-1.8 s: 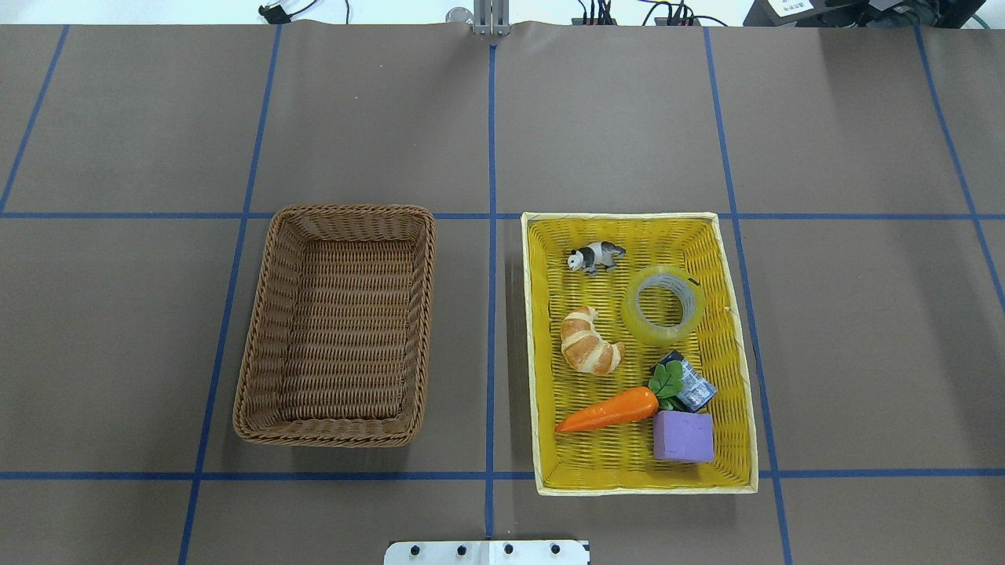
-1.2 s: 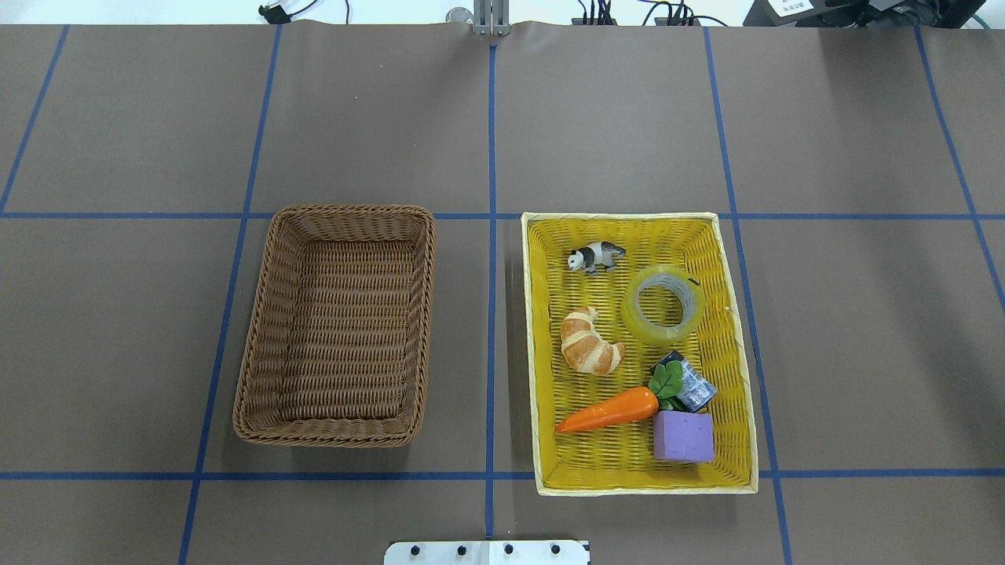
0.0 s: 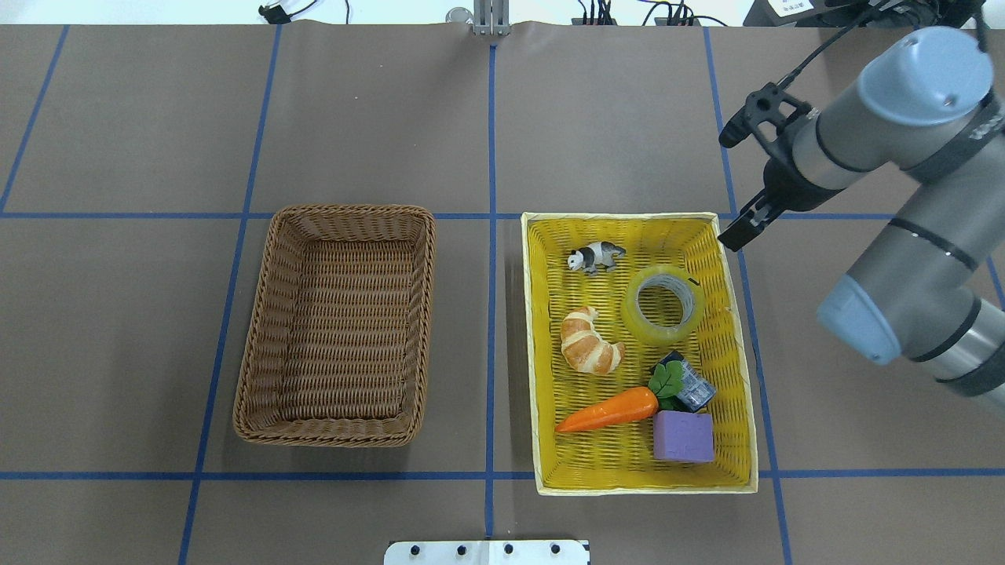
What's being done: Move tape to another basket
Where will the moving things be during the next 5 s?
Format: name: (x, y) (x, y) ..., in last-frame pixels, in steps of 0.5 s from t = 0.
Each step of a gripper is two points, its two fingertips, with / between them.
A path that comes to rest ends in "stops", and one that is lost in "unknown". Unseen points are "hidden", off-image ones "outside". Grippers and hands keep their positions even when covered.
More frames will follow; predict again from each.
yellow tape roll: (663, 304) (663, 304) (663, 304) (663, 281) (694, 184) (619, 173) (530, 174) (442, 174) (403, 188) (378, 189) (373, 187)
robot's left gripper: outside outside outside outside outside outside (20, 53)/(56, 78) (220, 87)/(250, 103) (304, 112)/(338, 128) (330, 138)/(363, 156) (358, 163)/(383, 176)
robot's right gripper: (726, 240)/(765, 199) (675, 286)/(711, 246) (670, 299)/(695, 271) (679, 265)/(687, 256) (714, 164)/(724, 154) (653, 139)/(665, 133) (540, 152)/(554, 148) (469, 166)/(484, 163) (434, 183)/(449, 180) (411, 180)/(427, 176) (407, 178)/(422, 174)

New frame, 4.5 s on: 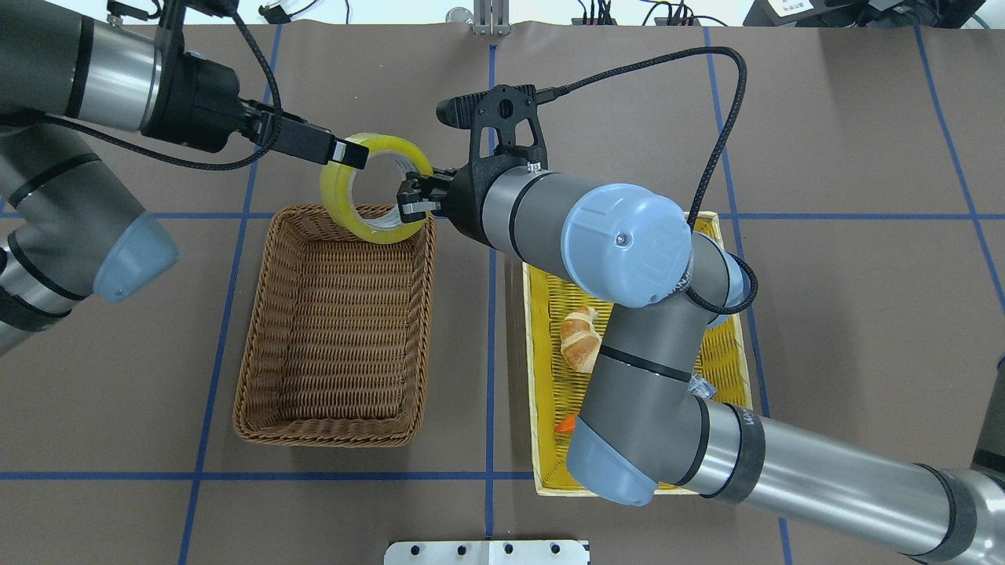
yellow tape roll: (377, 188) (373, 187) (371, 173) (356, 180) (348, 217) (366, 263) (361, 280) (351, 281) (339, 279) stops
robot's left gripper: (331, 139)/(364, 157) (359, 163)/(383, 176) (360, 152)/(382, 159) (341, 164)/(364, 161) (324, 208)/(343, 193) (353, 256)/(370, 245) (350, 272)/(368, 264) (311, 233)/(340, 225) (205, 136)/(238, 130) (18, 71)/(70, 84) outside
robot's right gripper: (411, 180)/(426, 176) (406, 178)/(422, 174) (404, 206)/(460, 190) (523, 172)/(585, 160) (725, 110)/(781, 100) (920, 102)/(978, 89) outside outside outside outside outside

